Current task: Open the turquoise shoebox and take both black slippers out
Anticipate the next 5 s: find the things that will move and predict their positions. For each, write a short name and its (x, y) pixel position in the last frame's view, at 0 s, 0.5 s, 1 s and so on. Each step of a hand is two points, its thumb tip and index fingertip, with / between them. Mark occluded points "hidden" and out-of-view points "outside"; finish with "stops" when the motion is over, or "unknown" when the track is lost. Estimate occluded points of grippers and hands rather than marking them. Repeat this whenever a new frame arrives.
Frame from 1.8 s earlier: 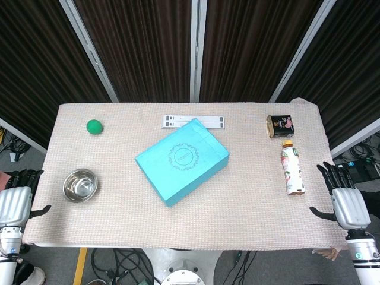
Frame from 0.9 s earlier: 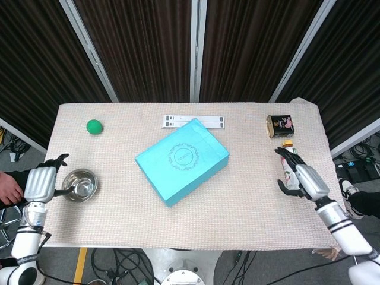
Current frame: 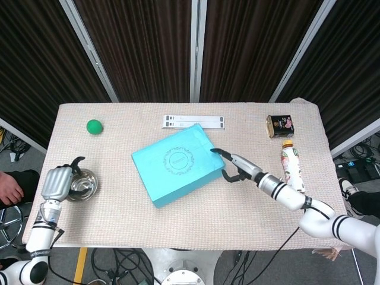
turquoise shoebox: (178, 166) (177, 167) (177, 167) (177, 168) (180, 174) (186, 180) (188, 180) (188, 180) (180, 181) (176, 181) (182, 171)
left robot hand: (89, 190)/(84, 158) (89, 190)/(86, 158) (99, 192)/(97, 161) (116, 195)/(117, 164) (130, 199)/(135, 168) (132, 200)/(138, 168) (108, 194)/(107, 161) (93, 191)/(86, 157) (93, 191)/(87, 157) (93, 189)/(87, 155) (88, 183)/(76, 148)
right robot hand: (223, 170)/(211, 150) (215, 167)/(203, 135) (194, 162)/(182, 128) (184, 162)/(174, 131) (193, 173)/(183, 141) (207, 178)/(196, 143) (233, 174)/(218, 139) (236, 176)/(219, 147) (223, 182)/(207, 164) (220, 181)/(207, 168) (228, 169)/(225, 154)

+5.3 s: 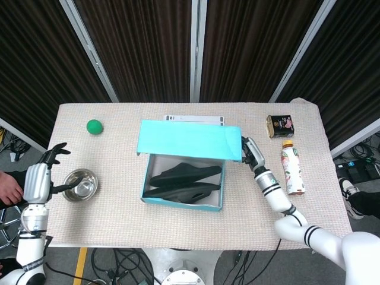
turquoise shoebox: (187, 162) (192, 153) (192, 151) (192, 152) (192, 152) (191, 152) (187, 152) stops
black slipper: (184, 175) (189, 173) (189, 173) (189, 173) (189, 173) (188, 174) (180, 171) (199, 157) (230, 150) (256, 151) (255, 145)
black slipper: (183, 192) (189, 190) (189, 190) (189, 190) (189, 190) (188, 190) (179, 190) (174, 190) stops
left robot hand: (82, 178)/(66, 144) (87, 180)/(77, 145) (96, 179)/(91, 143) (97, 184)/(93, 148) (95, 190)/(91, 155) (92, 192)/(88, 156) (90, 192)/(85, 157) (100, 191)/(99, 155) (111, 191)/(117, 155) (120, 192)/(129, 157) (143, 195)/(162, 165)
right robot hand: (235, 159)/(240, 142) (231, 135)/(245, 125) (232, 140)/(243, 118) (221, 166)/(214, 133) (200, 180)/(182, 153) (184, 181)/(171, 162) (174, 178)/(162, 163) (203, 164)/(189, 147) (240, 156)/(231, 134) (265, 154)/(267, 126) (267, 137)/(285, 99)

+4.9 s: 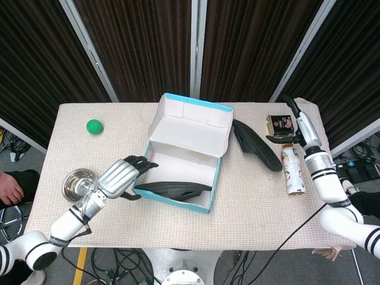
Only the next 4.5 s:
black slipper: (175, 190) (175, 190) (175, 190) (175, 190) (178, 189) (177, 173) (138, 146) (110, 149) (113, 154) (113, 154)
left robot hand: (141, 197)/(158, 165) (153, 191)/(177, 163) (162, 192)/(182, 167) (165, 194)/(180, 174) (168, 194)/(179, 179) (161, 179)/(173, 163) (123, 158)/(130, 138) (96, 158)/(100, 134) (81, 163)/(80, 131) (62, 170)/(51, 139)
right robot hand: (266, 137)/(284, 98) (269, 137)/(289, 101) (271, 138)/(289, 104) (272, 140)/(291, 107) (274, 139)/(293, 107) (274, 139)/(293, 107) (273, 142)/(291, 107) (277, 151)/(293, 113) (291, 163)/(303, 123) (306, 173)/(315, 132)

